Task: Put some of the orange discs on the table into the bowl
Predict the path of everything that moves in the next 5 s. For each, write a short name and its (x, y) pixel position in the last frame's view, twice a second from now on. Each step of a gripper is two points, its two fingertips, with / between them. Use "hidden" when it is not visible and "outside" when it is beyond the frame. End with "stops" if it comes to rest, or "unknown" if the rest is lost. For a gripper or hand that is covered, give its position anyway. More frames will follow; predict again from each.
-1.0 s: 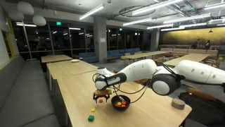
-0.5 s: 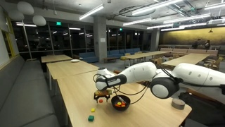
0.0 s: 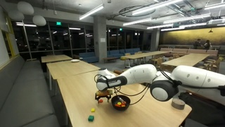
orange disc: (101, 101) (102, 101) (103, 101) (104, 101) (105, 101) (106, 98) (107, 94) (113, 93) (118, 96) (120, 104) (120, 104)
gripper: (108, 102)/(99, 103) (109, 101)/(100, 102) (110, 101)/(101, 101) (108, 100)/(103, 101) (107, 100)/(104, 101) (109, 100)/(105, 101) (108, 95)/(104, 96) (115, 91)/(112, 94) (121, 92)/(118, 96) (123, 94)/(118, 100) (122, 93)/(114, 99)

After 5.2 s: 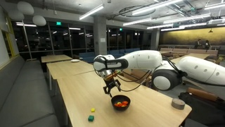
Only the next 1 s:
gripper: (120, 91)/(112, 97) (116, 83)/(108, 88) (116, 73)/(107, 76)

